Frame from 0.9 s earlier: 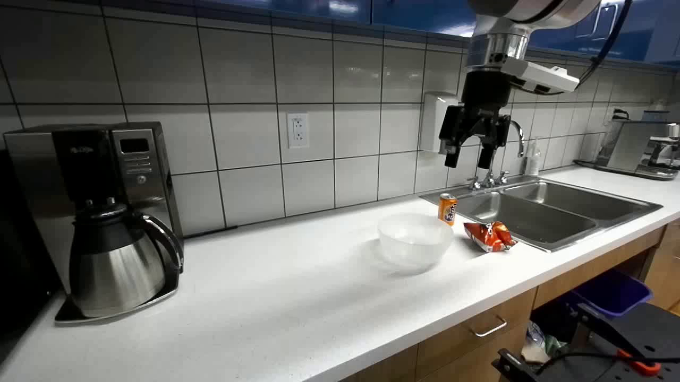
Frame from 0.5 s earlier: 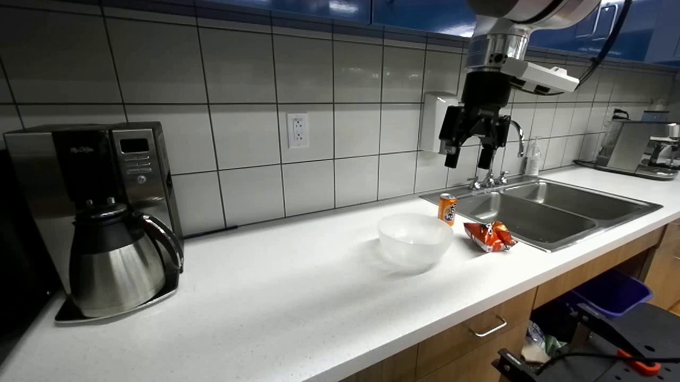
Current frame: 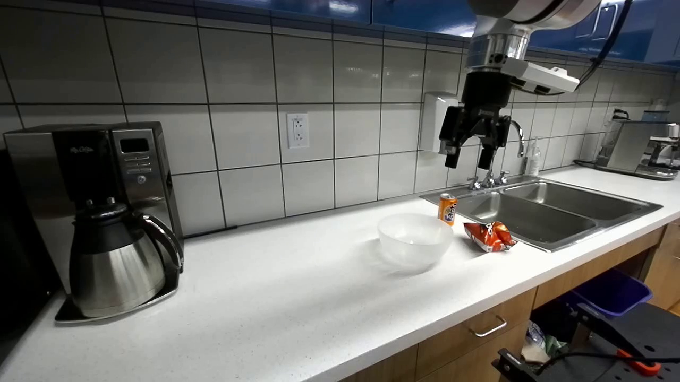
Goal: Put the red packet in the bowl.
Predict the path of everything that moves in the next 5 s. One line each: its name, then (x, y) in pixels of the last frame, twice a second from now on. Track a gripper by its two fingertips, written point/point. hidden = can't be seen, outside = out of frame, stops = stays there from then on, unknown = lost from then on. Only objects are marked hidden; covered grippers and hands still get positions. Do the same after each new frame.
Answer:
gripper: (481, 168)/(453, 168) (484, 178)/(454, 177) (488, 196)/(452, 190) (488, 198)/(452, 189) (498, 202)/(463, 192) (506, 208)/(473, 197) (509, 218)/(478, 207) (510, 226)/(480, 215) (505, 231)/(481, 222) (495, 230)/(488, 228) (487, 228)/(487, 228)

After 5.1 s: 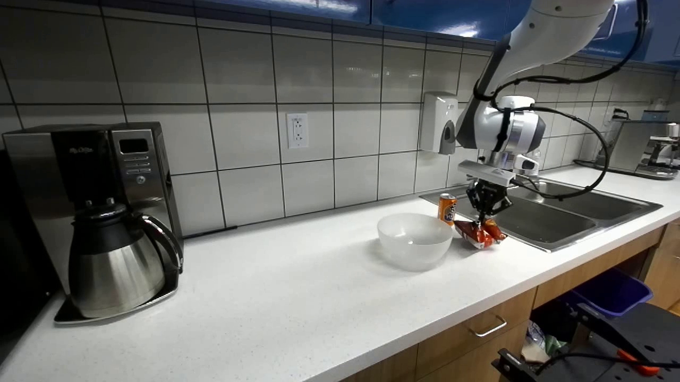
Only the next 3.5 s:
red snack packet: (480, 233) (467, 211) (448, 200) (428, 207) (425, 225) (426, 234) (426, 238) (426, 241)
gripper: (482, 225)/(482, 225) (469, 203)/(469, 203) (453, 191)/(453, 190) (427, 198)/(427, 198) (426, 216)/(426, 216) (434, 234)/(424, 230) (440, 230)/(412, 221) (443, 226)/(408, 217)

